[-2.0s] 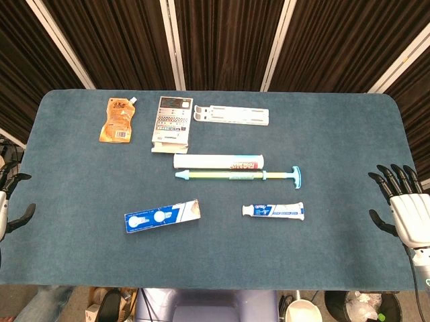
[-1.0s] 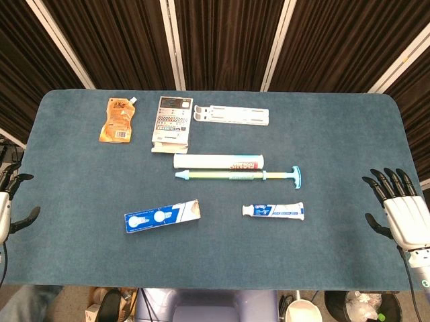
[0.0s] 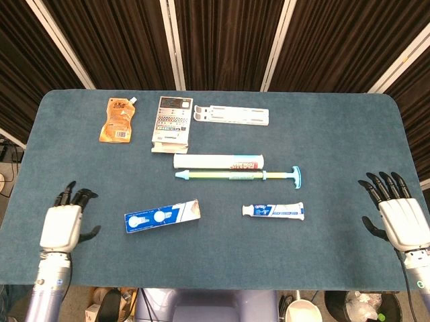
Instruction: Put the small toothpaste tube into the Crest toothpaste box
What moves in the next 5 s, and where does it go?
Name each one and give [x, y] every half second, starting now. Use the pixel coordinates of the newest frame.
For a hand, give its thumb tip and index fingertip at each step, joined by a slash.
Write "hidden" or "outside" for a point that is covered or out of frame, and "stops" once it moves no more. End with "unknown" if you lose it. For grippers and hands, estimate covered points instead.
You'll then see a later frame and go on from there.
blue and white toothpaste box: [163, 216] [163, 216] [163, 216] [163, 216] [164, 214] [169, 212] [171, 209] stops
left robot hand: [99, 227]/[97, 196] [116, 238]/[117, 207] [130, 240]/[131, 210] [140, 236]/[141, 208] [148, 230]/[148, 203] [156, 225]/[157, 201] [159, 221]/[159, 198] [154, 219]/[154, 196] [154, 219]/[155, 193] [159, 221]/[160, 196] [159, 221]/[159, 195]
right robot hand: [363, 217]/[359, 181] [368, 219]/[364, 183] [374, 221]/[372, 184] [375, 222]/[371, 186] [376, 224]/[372, 188] [378, 226]/[375, 190] [378, 227]/[375, 191] [380, 226]/[376, 190] [384, 228]/[382, 192] [389, 231]/[386, 195] [389, 231]/[386, 195]

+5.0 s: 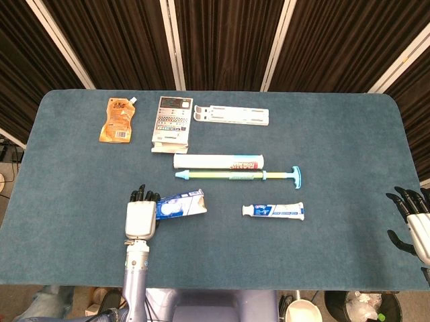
blue and white toothpaste box: [169, 207] [160, 198] [157, 191] [127, 175] [114, 179] [120, 179] [122, 182] [124, 184] [125, 186] [128, 195] [129, 201]
small toothpaste tube: [274, 211] [274, 211] [274, 211] [274, 211] [274, 211] [274, 211] [274, 211] [274, 212] [275, 212] [279, 206] [286, 190]
left robot hand: [159, 221]/[159, 195] [149, 215]/[146, 191] [149, 208]/[145, 184] [122, 195]/[115, 169] [107, 200]/[100, 172] [113, 199]/[106, 172] [115, 203]/[108, 174] [117, 204]/[111, 176] [118, 207]/[112, 179] [121, 215]/[115, 187] [122, 222]/[118, 193]
right robot hand: [389, 231]/[386, 195] [387, 229]/[384, 193] [378, 228]/[374, 192] [339, 228]/[330, 197] [296, 224]/[286, 197] [281, 223]/[270, 197] [282, 223]/[271, 196] [283, 224]/[275, 199] [284, 222]/[278, 201] [288, 216]/[285, 200] [295, 200]/[292, 185]

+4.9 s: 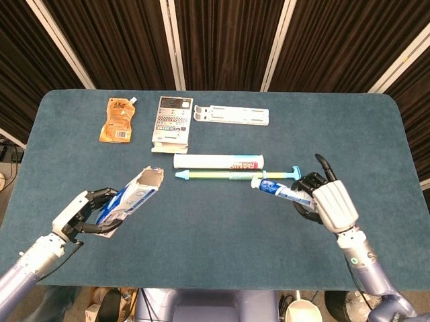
blue and white toothpaste box: [129, 201] [130, 205] [133, 203] [151, 212] [161, 216] [166, 217] [167, 219] [168, 218] [171, 217] [177, 217] [183, 217]
small toothpaste tube: [286, 193] [286, 178] [266, 200] [254, 209] [253, 211] [249, 217] [250, 214] [258, 206] [264, 207] [259, 212] [254, 214]
left robot hand: [122, 221]/[118, 193] [123, 224]/[120, 196] [125, 221]/[124, 195] [141, 229]/[144, 202] [149, 233]/[155, 205] [154, 234]/[161, 206] [156, 237]/[163, 208] [157, 235]/[163, 207] [159, 234]/[164, 206] [166, 234]/[170, 206] [172, 233]/[177, 206]
right robot hand: [294, 203]/[292, 188] [297, 190]/[294, 173] [279, 214]/[273, 194] [268, 222]/[262, 203] [267, 223]/[261, 205] [264, 229]/[258, 210] [265, 226]/[259, 208] [270, 218]/[266, 200] [272, 219]/[269, 201] [267, 223]/[263, 206] [263, 226]/[259, 208]

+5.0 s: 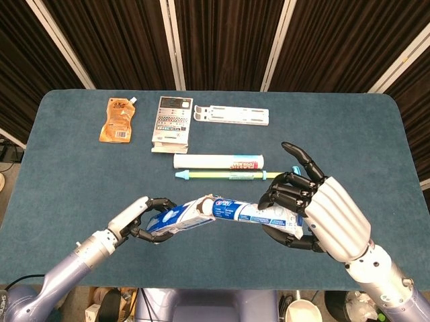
blue and white toothpaste box: [183, 217] [186, 218] [189, 219] [192, 222] [195, 226] [199, 229] [200, 228] [199, 226] [195, 224] [181, 213] [152, 208]
small toothpaste tube: [254, 214] [251, 216] [247, 218] [240, 222] [226, 229] [218, 233] [226, 230] [234, 229] [232, 227] [213, 210] [178, 203]
left robot hand: [172, 233]/[177, 206] [175, 234]/[180, 207] [178, 235]/[183, 208] [181, 238]/[186, 210] [186, 238]/[192, 213] [191, 240]/[198, 214] [192, 239]/[198, 212] [187, 235]/[194, 206] [183, 231]/[190, 202] [168, 226]/[176, 197] [142, 224]/[154, 192]
right robot hand: [263, 226]/[259, 208] [259, 227]/[255, 210] [255, 229]/[252, 212] [250, 233]/[246, 217] [239, 240]/[235, 225] [233, 243]/[229, 228] [239, 238]/[235, 224] [243, 237]/[238, 223] [245, 241]/[228, 210] [266, 239]/[243, 184] [301, 204]/[304, 138]

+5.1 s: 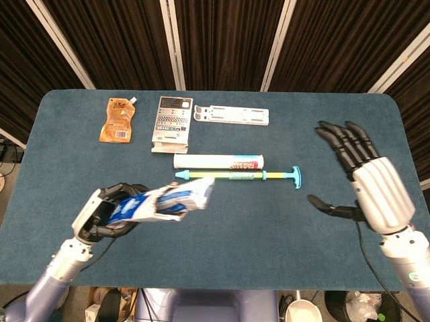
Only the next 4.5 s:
blue and white toothpaste box: [146, 207] [71, 215] [83, 210] [121, 204] [152, 209] [163, 207] [163, 213] [160, 217] stops
small toothpaste tube: [171, 201] [66, 212] [85, 209] [126, 204] hidden hidden hidden hidden hidden hidden
left robot hand: [136, 223]/[150, 191] [78, 230]/[107, 188] [85, 229]/[112, 195] [110, 222]/[119, 192] [138, 223]/[142, 199] [148, 220]/[150, 200] [149, 225]/[153, 204] [145, 228]/[150, 198] [116, 223]/[118, 190] [60, 217]/[55, 184]
right robot hand: [308, 197]/[316, 129] [329, 199]/[346, 132] [331, 204]/[349, 138] [332, 208]/[350, 144] [339, 214]/[358, 151] [342, 220]/[361, 158] [344, 219]/[363, 158] [345, 212]/[364, 153] [338, 210]/[350, 156] [328, 229]/[328, 186]

